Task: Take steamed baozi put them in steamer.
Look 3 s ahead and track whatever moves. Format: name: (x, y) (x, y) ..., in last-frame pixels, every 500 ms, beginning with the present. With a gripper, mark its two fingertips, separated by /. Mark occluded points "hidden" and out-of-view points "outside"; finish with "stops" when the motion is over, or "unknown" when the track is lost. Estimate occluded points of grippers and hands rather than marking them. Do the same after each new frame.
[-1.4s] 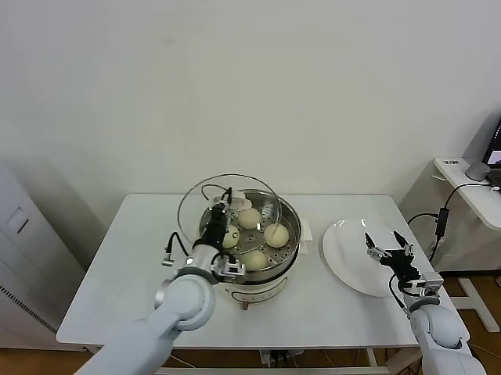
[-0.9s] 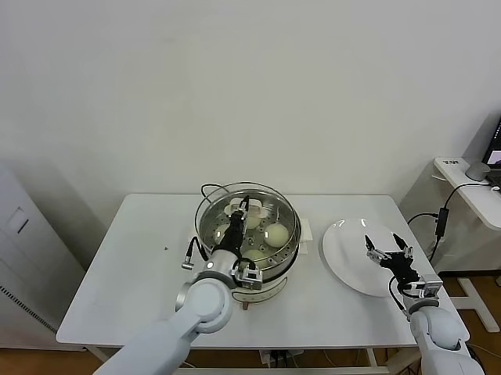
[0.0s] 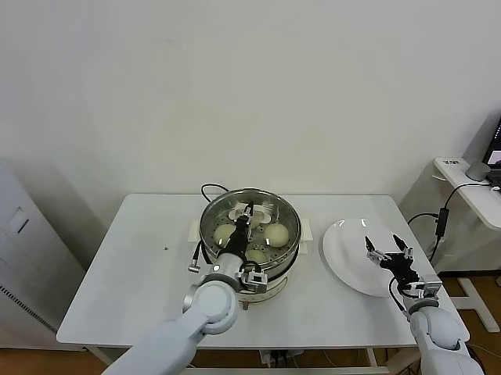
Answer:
robot's left gripper: (250, 202)/(250, 204) (250, 206)/(250, 207) (244, 204)/(246, 214) (234, 195)/(252, 224) (151, 179)/(182, 190) (115, 208)/(145, 211) (111, 222)/(140, 222)
robot's right gripper: (397, 237)/(370, 238) (398, 238)/(371, 239) (397, 238)/(370, 239) (396, 236)/(369, 236) (404, 240)/(377, 239) stops

